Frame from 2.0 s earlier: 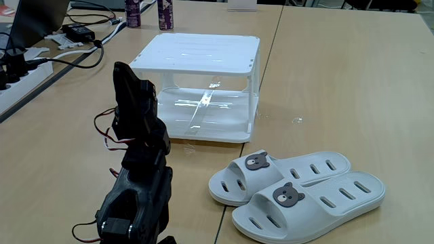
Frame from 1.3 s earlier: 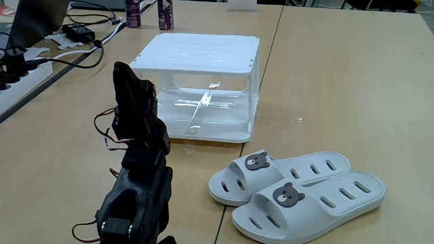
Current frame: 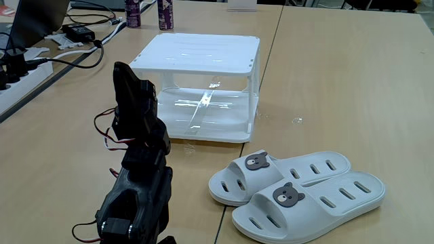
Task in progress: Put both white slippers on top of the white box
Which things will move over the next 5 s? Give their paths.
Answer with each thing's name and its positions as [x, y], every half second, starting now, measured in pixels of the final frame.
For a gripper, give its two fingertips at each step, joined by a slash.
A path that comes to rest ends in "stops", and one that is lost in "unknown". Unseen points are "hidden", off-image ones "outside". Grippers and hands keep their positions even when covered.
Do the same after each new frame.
white slipper with bear badge: [279, 176] [279, 176] [279, 176] [279, 176] [280, 176] [282, 176] [284, 176] [286, 176] [290, 137] [295, 73] [278, 14]
gripper: [118, 67]/[118, 67] [126, 52]/[126, 52] [184, 71]/[184, 71] [201, 143]/[201, 143] [242, 162]/[242, 163] [253, 162]/[249, 174] [264, 148]/[261, 159] [277, 154]/[274, 165] [277, 153]/[277, 154] [319, 60]/[319, 61] outside

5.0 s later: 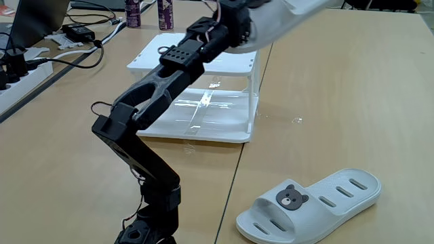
white slipper with bear badge: [278, 14] [122, 9] [138, 21] [145, 29] [152, 36] [159, 44] stops
gripper: outside outside [143, 2]/[143, 3] [162, 8]/[162, 9] [163, 25]/[163, 26] [163, 24]/[161, 35] [163, 24]/[160, 42] [161, 17]/[158, 35] [157, 24]/[154, 44] [170, 59]/[167, 74] [172, 116]/[172, 116]

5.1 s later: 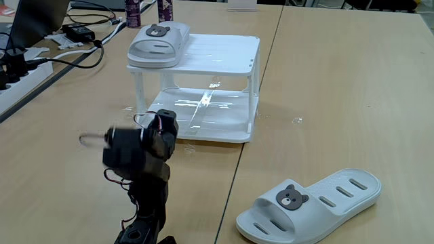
white slipper with bear badge: [309, 207] [309, 207] [309, 207] [310, 208] [314, 205] [318, 199] [319, 198] [320, 198] [321, 198] [326, 197] [341, 182]
gripper: [172, 116]/[172, 116] [207, 143]/[207, 143] [275, 180]/[275, 180] [292, 172]/[292, 172] [301, 215]/[301, 215] [279, 187]/[279, 187] [271, 170]/[269, 176] [288, 174]/[282, 188] [311, 165]/[307, 179] [316, 165]/[316, 166] [343, 158]/[343, 158]

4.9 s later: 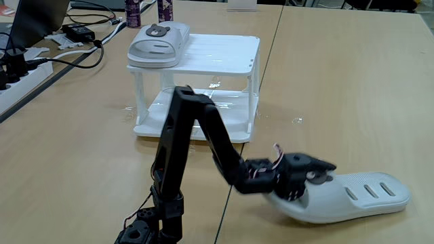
white slipper with bear badge: [336, 195] [361, 131] [366, 36] [294, 9] [210, 16] [207, 25] [210, 31] [215, 38] [216, 45] stops
gripper: [336, 169]/[336, 169] [367, 100]/[367, 100] [364, 5]/[364, 5] outside outside [201, 2]/[201, 2] [210, 8]/[210, 8] [214, 16]/[214, 17] [214, 28]/[210, 45] [211, 28]/[207, 46] [204, 26]/[199, 45]

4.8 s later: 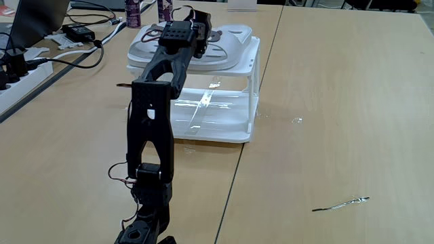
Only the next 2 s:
gripper: [208, 29]/[203, 48] [196, 15]/[195, 21] outside [131, 39]/[131, 39] [120, 74]/[120, 74]

